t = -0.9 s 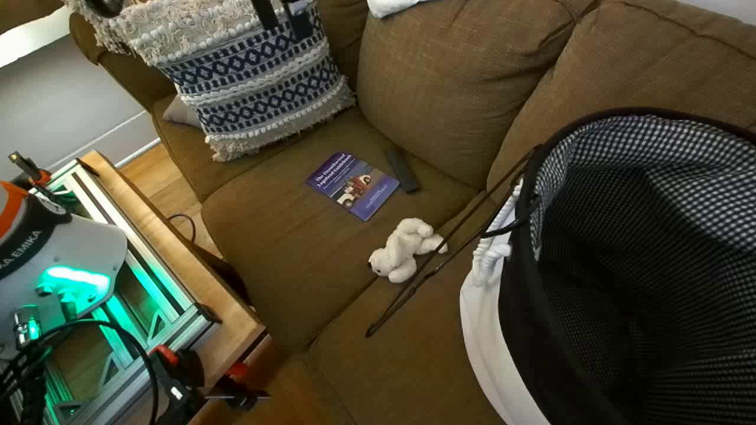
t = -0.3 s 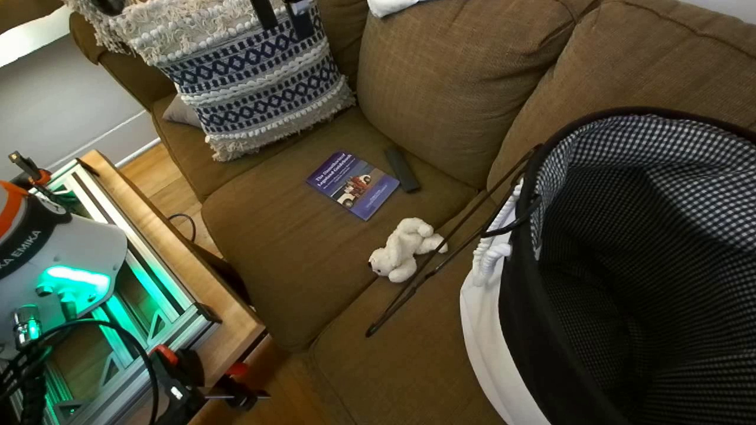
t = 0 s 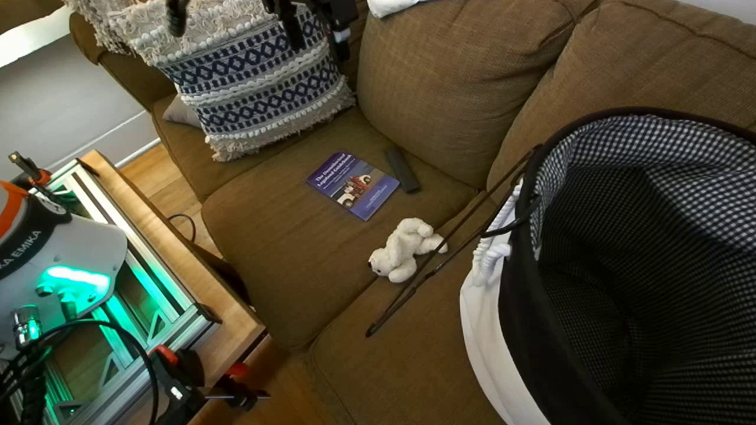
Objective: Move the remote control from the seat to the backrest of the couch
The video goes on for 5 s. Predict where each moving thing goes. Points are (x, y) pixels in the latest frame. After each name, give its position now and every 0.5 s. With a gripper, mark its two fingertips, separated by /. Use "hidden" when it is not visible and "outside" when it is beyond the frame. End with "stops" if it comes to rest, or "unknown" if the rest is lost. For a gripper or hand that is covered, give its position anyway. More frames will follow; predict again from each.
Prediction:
gripper: (344, 60)/(303, 50) (370, 120)/(331, 104) (373, 123)/(335, 108) (391, 124)/(348, 123) (394, 124)/(352, 124) (398, 126)/(360, 130) (400, 162)/(365, 165) (402, 169)/(369, 172) (418, 163)/(387, 169) (421, 164)/(392, 168) (408, 170)/(391, 172)

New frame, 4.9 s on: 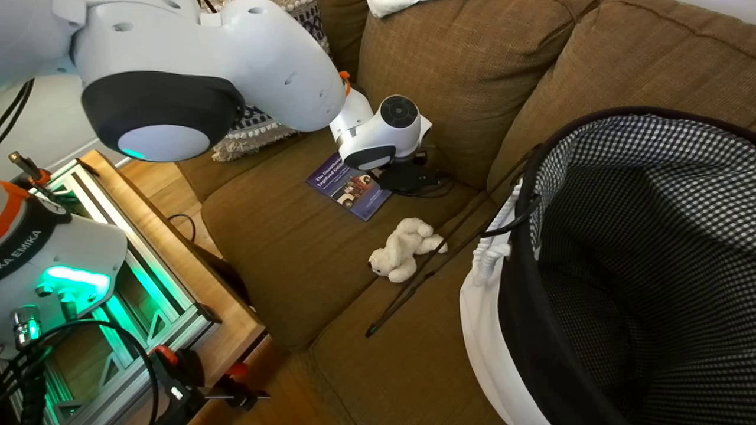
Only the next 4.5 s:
black remote control: hidden hidden (386, 138) (403, 80) hidden hidden hidden hidden hidden hidden
gripper: (412, 169)/(391, 172) (402, 163)/(387, 166) (391, 141)/(374, 147) (416, 78)/(397, 89) (425, 59)/(404, 70) outside outside outside outside outside

